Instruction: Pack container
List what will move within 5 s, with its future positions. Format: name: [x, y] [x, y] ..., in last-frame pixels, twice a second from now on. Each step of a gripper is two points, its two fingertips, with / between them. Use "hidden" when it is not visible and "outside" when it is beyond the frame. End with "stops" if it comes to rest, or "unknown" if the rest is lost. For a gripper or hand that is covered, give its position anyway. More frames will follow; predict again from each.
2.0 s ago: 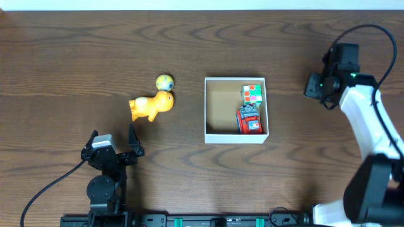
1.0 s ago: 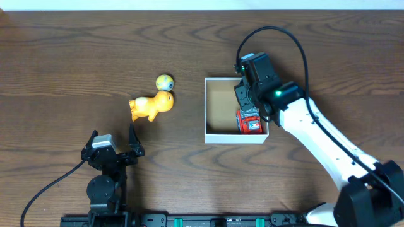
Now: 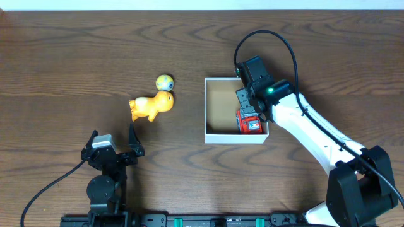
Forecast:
robot's left gripper: [98, 132]/[131, 126] [98, 132]/[131, 126] [98, 132]/[131, 126] [98, 132]/[131, 126] [97, 132]/[131, 126] [100, 131]/[133, 126] [117, 126]/[149, 127] [128, 104]/[157, 105] [136, 114]/[163, 112] [132, 105]/[160, 105] [135, 96]/[162, 107]
robot's right gripper: [245, 97]/[261, 90] [244, 97]/[262, 90] [247, 92]/[268, 84] [273, 88]/[306, 85] stops

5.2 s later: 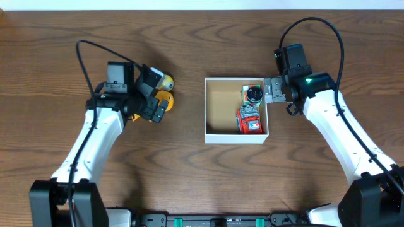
orange-yellow animal toy: [151, 105] [151, 107] [151, 107] [164, 98] [210, 101] [228, 104] [227, 106] stops
robot's left gripper: [141, 92]/[166, 107] [152, 103]/[159, 108] [151, 102]/[152, 103] [162, 93]/[163, 93] [214, 100]/[215, 101] [228, 98]/[229, 99] [219, 88]/[241, 96] [166, 79]/[190, 81] [142, 75]/[169, 76] [151, 75]/[177, 80] [154, 82]/[166, 85]

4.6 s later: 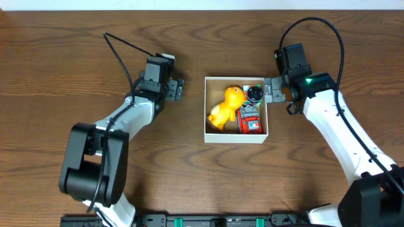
yellow patterned ball: hidden hidden [157, 78] [205, 105] [216, 112] [227, 119] [239, 126] stops
robot's left gripper: [151, 78]/[176, 83] [155, 82]/[165, 85] [154, 80]/[157, 81] [204, 108]/[207, 110] [231, 124]/[233, 127] [229, 121]/[237, 131] [228, 116]/[241, 132] [229, 113]/[243, 130] [244, 124]/[247, 129] [243, 128]/[246, 132] [244, 119]/[247, 124]

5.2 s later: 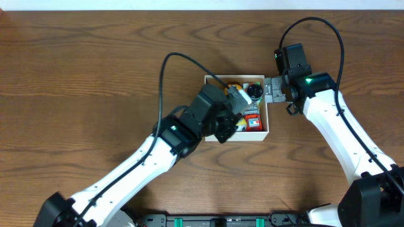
robot's left gripper: [234, 110]/[238, 116] [151, 89]/[172, 92] [137, 89]/[170, 90] stops
robot's right gripper: [273, 88]/[306, 86] [273, 88]/[306, 86] [273, 88]/[306, 86] [273, 88]/[306, 86] [270, 81]/[310, 77] [332, 136]/[382, 131] [361, 172]/outside [320, 127]/[358, 132] [308, 119]/[341, 125] [300, 123]/[331, 128] [292, 125]/[324, 127]

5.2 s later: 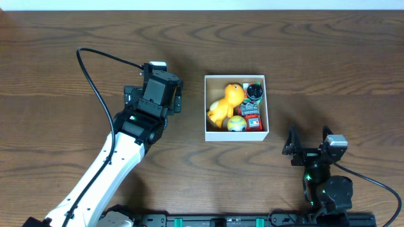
robot's left gripper: [136, 89]/[169, 90] [136, 89]/[169, 90] [127, 91]/[163, 92] [60, 128]/[104, 116] [72, 143]/[109, 131] [88, 129]/[120, 119] [94, 133]/[125, 123] stops

